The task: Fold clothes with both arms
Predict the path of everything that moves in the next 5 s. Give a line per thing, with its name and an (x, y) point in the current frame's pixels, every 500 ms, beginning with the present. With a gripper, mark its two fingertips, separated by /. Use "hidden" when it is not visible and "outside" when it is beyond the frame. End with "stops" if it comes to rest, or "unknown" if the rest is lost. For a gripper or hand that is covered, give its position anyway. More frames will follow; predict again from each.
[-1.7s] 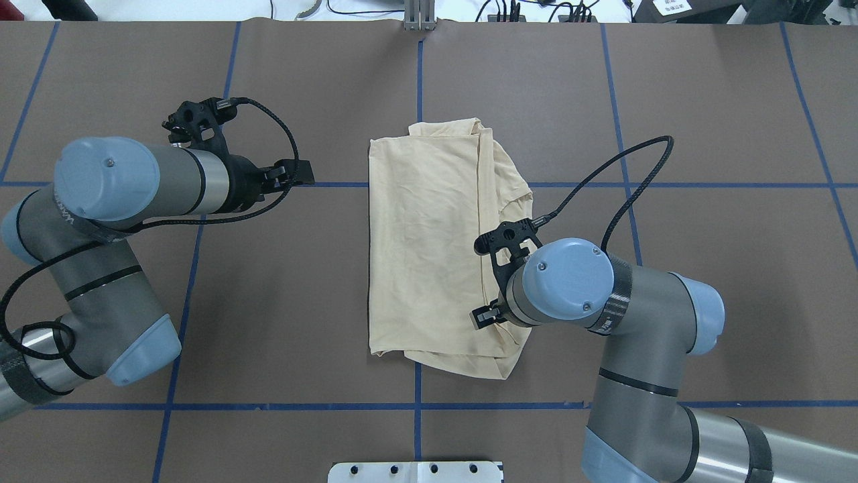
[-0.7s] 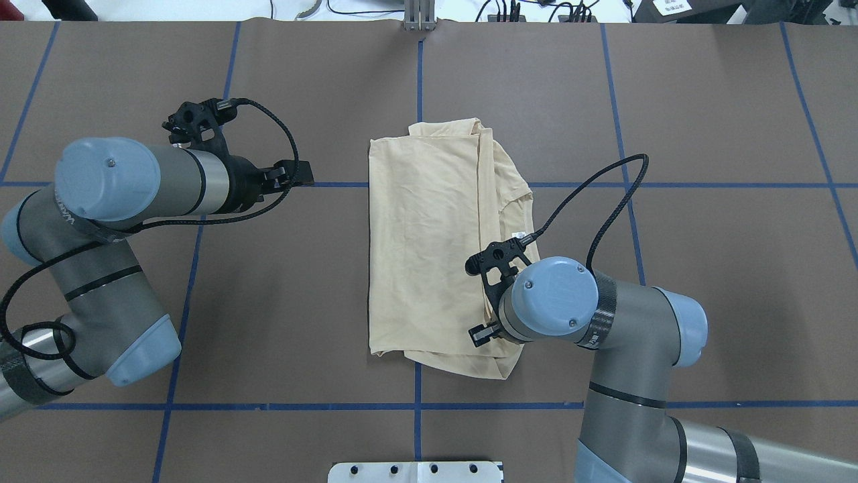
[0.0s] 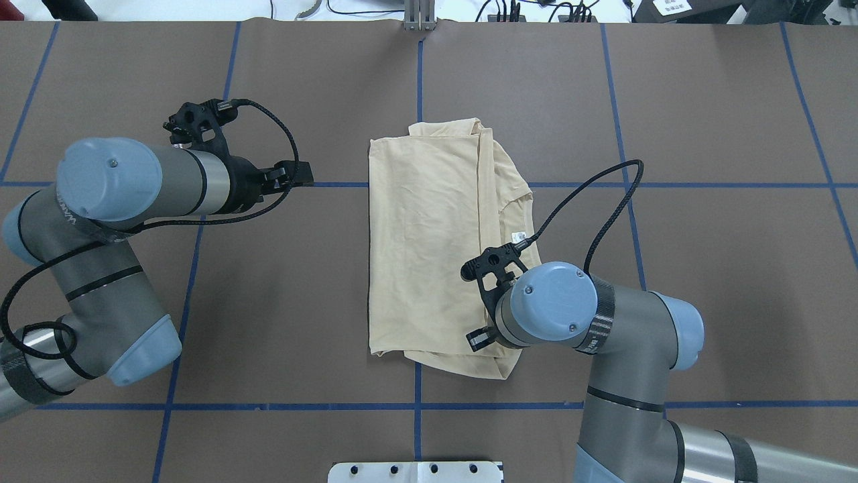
robot's right gripper: (493, 333)/(500, 330) (500, 329)/(501, 329) (517, 334)/(518, 334) (528, 340)/(529, 339) (535, 330)/(535, 329) (544, 332)/(548, 331) (543, 340)/(562, 335) (532, 340)/(564, 331) (489, 306)/(538, 292) (493, 290)/(540, 276) (502, 289)/(549, 277)

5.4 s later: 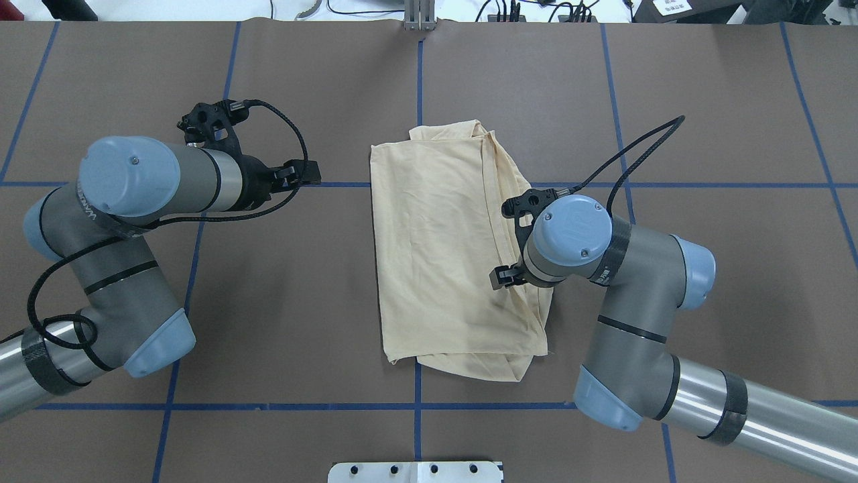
robot's left gripper: (271, 192)/(316, 178) (272, 192)/(318, 178) (272, 192)/(318, 178) (273, 192)/(319, 178) (273, 192)/(319, 178) (274, 192)/(320, 177) (277, 189)/(323, 175) (283, 184)/(330, 169) stops
robot's right gripper: (508, 284)/(556, 272) (516, 284)/(564, 273) (520, 285)/(567, 274) (534, 284)/(581, 273) (548, 280)/(595, 269) (562, 274)/(610, 262) (519, 259)/(565, 244) (514, 256)/(559, 240) (512, 250)/(555, 234) (521, 241)/(564, 226) (533, 233)/(576, 218)

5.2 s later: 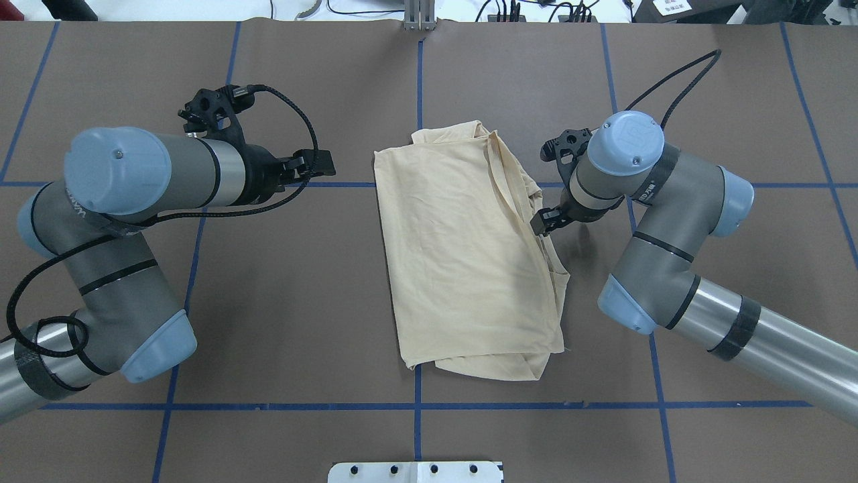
robot's right gripper: (544, 232)/(587, 217) (532, 213)/(575, 198) (501, 198)/(544, 183) (502, 206)/(545, 191) (505, 211)/(546, 196) (510, 208)/(552, 192) (527, 197)/(569, 179) (527, 180)/(569, 164) (498, 158)/(540, 141) (499, 155)/(539, 138) (512, 157)/(552, 140)

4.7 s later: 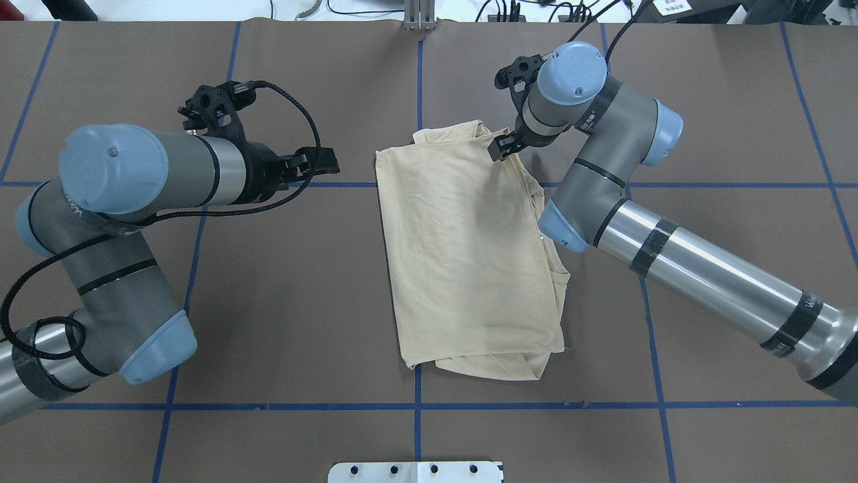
robot's left gripper: (288, 181)/(335, 166) (291, 180)/(338, 164) (294, 179)/(341, 163) (331, 230)/(378, 215) (368, 314)/(414, 292) (384, 356)/(428, 333) (399, 357)/(442, 333) (400, 357)/(440, 335) (403, 355)/(435, 337) stops
robot's right gripper: (503, 157)/(543, 140) (518, 154)/(558, 138) (523, 147)/(563, 132) (538, 148)/(582, 137) (575, 178)/(621, 171) (592, 193)/(639, 188) stops

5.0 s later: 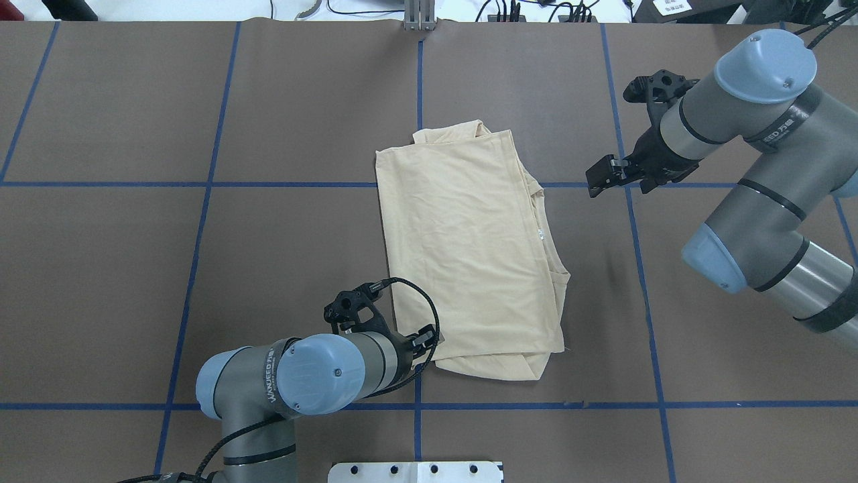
robot's left gripper: (401, 357)/(433, 339) (401, 358)/(432, 341) (411, 353)/(425, 346) (421, 349)/(421, 349) (423, 346)/(423, 346) stops
robot's right gripper: (592, 193)/(640, 190) (592, 194)/(640, 190) (592, 194)/(640, 190) (593, 195)/(641, 191) (572, 218)/(621, 222) (544, 255)/(592, 271) (530, 295)/(577, 321) (520, 314)/(565, 343) (520, 335)/(565, 363) (521, 344)/(564, 372) (526, 347)/(559, 367)

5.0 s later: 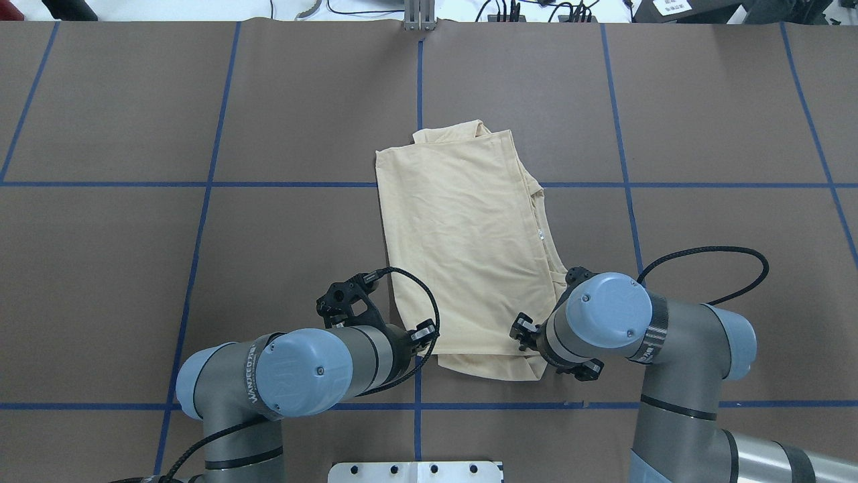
cream shirt: (469, 254) (469, 254) (469, 254) (469, 254) (469, 254) (469, 255) (465, 265) (460, 274) (454, 252) (452, 230) (449, 223)
robot's left gripper: (420, 342)/(421, 342) (419, 342)/(420, 342) (419, 342)/(420, 342) (420, 343)/(420, 342) (420, 343)/(420, 342) (421, 346)/(422, 346) (418, 382)/(419, 382) (415, 387)/(415, 387) (390, 317)/(391, 317) (361, 242)/(362, 242) (366, 200)/(367, 199)
robot's right gripper: (526, 347)/(559, 368) (529, 347)/(555, 363) (531, 347)/(555, 362) (536, 349)/(546, 356) (539, 352)/(540, 353) (536, 353)/(537, 354) (536, 381)/(537, 382) (530, 382)/(532, 383) (519, 295)/(520, 296) (516, 203)/(517, 204) (500, 163)/(500, 163)

